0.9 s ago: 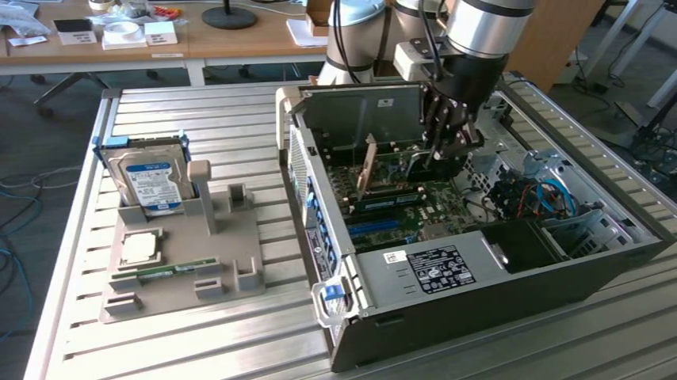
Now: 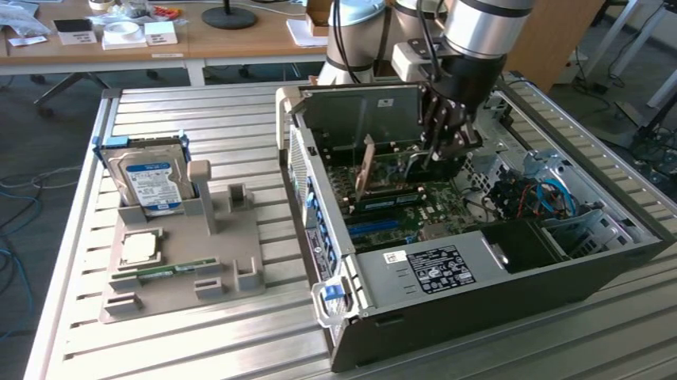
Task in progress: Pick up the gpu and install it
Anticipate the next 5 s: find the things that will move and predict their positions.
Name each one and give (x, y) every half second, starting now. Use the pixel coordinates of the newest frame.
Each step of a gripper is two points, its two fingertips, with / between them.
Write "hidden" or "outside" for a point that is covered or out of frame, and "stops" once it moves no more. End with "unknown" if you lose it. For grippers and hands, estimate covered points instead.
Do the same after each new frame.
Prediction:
graphics card with metal bracket: (410, 171) (410, 173) (409, 175) (408, 178) (407, 180) (405, 183) (403, 186) (401, 189) (399, 193) stops
gripper: (424, 159)/(429, 168) (425, 161)/(429, 169) (424, 163)/(429, 172) (423, 166)/(428, 174) (420, 169)/(425, 177) (418, 172)/(422, 181) (416, 175)/(421, 184) (415, 178)/(419, 187) stops

